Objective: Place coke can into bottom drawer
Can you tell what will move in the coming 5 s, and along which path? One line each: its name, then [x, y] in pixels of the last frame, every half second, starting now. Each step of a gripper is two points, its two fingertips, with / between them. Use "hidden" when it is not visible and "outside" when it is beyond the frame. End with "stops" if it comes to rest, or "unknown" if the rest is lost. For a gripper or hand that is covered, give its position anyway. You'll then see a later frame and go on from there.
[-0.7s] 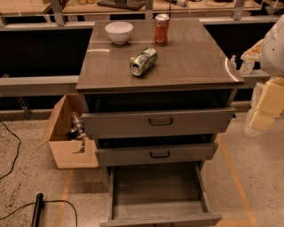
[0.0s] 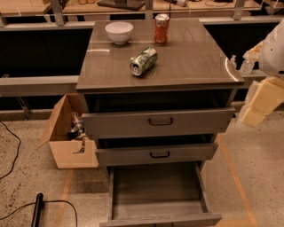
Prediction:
robot gripper: [241, 125]/[241, 114] [233, 106]/[236, 96] [226, 82]/[231, 74] [217, 57]/[222, 50] [195, 42]/[200, 36] [196, 36]/[200, 30] [191, 36]/[195, 30] [181, 38]/[185, 33] [170, 33]/[174, 29] [162, 29]/[166, 25] [153, 30]/[158, 26]

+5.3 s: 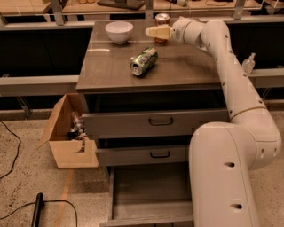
red coke can: [162, 29] [162, 29] [162, 29] [161, 29] [161, 29] [166, 21] [174, 12] [188, 1] [191, 1] [179, 27] [175, 35]
robot gripper: [147, 32]/[152, 27] [144, 34]/[150, 30] [144, 35]/[152, 31] [151, 32]/[157, 29] [154, 31]/[158, 28] [160, 24]/[163, 20] [168, 14]/[171, 11] outside outside [168, 38]/[171, 32] [168, 38]/[171, 32]

